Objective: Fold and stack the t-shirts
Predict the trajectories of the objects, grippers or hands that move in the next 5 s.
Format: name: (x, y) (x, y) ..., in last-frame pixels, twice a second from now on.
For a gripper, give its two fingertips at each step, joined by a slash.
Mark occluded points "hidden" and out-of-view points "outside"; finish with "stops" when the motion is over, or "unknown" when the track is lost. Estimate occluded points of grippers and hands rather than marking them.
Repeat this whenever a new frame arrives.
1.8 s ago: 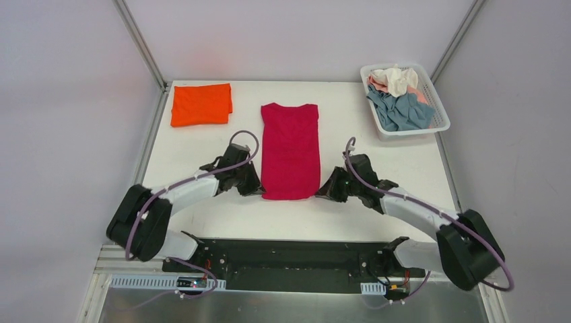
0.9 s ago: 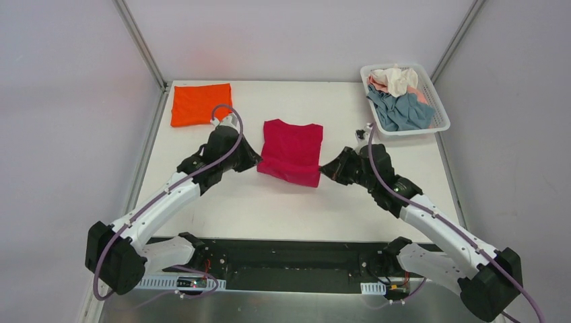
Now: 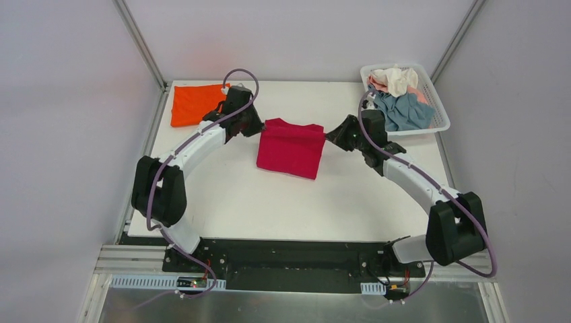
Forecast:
crimson t-shirt: (291, 148) (291, 147) (291, 147) (291, 147) (290, 146) (290, 146) (287, 166) (285, 177) stops
left gripper: (266, 126)/(263, 129) (267, 121)/(264, 126) (273, 119)/(258, 131) (290, 117)/(270, 129) (290, 120)/(270, 131) (289, 123)/(270, 133) (283, 145)/(262, 154) (284, 165)/(261, 173) (282, 184)/(259, 190) (276, 190)/(253, 198) (265, 175)/(242, 185)
right gripper: (325, 135)/(327, 138) (324, 130)/(326, 134) (317, 122)/(328, 131) (312, 120)/(326, 136) (306, 118)/(321, 134) (301, 116)/(315, 132) (299, 136)/(315, 149) (298, 156)/(315, 168) (297, 175)/(315, 188) (302, 179)/(318, 194) (318, 178)/(339, 188)

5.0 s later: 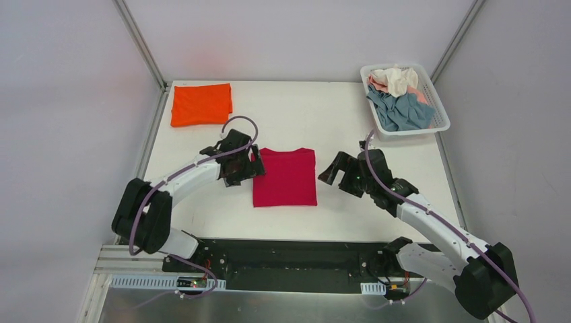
crimson t-shirt: (285, 178) (285, 178) (278, 162) (271, 147) (243, 118) (227, 105) (217, 97) (212, 93) (206, 94) (200, 96) (196, 98)
left gripper: (265, 175)/(242, 185) (267, 172)/(253, 179) (265, 152)/(254, 157) (264, 131)/(254, 134) (240, 100)/(233, 101) (220, 76)/(213, 76) (206, 62)/(201, 63) (202, 58)/(197, 60) (193, 62)/(187, 64) (185, 66)/(179, 68) (183, 72)/(175, 73)
right gripper: (319, 178)/(339, 187) (322, 180)/(342, 188) (329, 183)/(346, 190) (335, 186)/(351, 192) stops

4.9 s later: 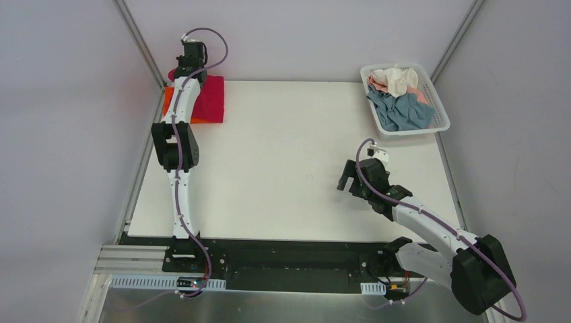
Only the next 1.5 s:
left gripper: (182, 71)/(176, 73) (191, 73)/(170, 75) (201, 75)/(164, 77) (209, 76)/(160, 79)

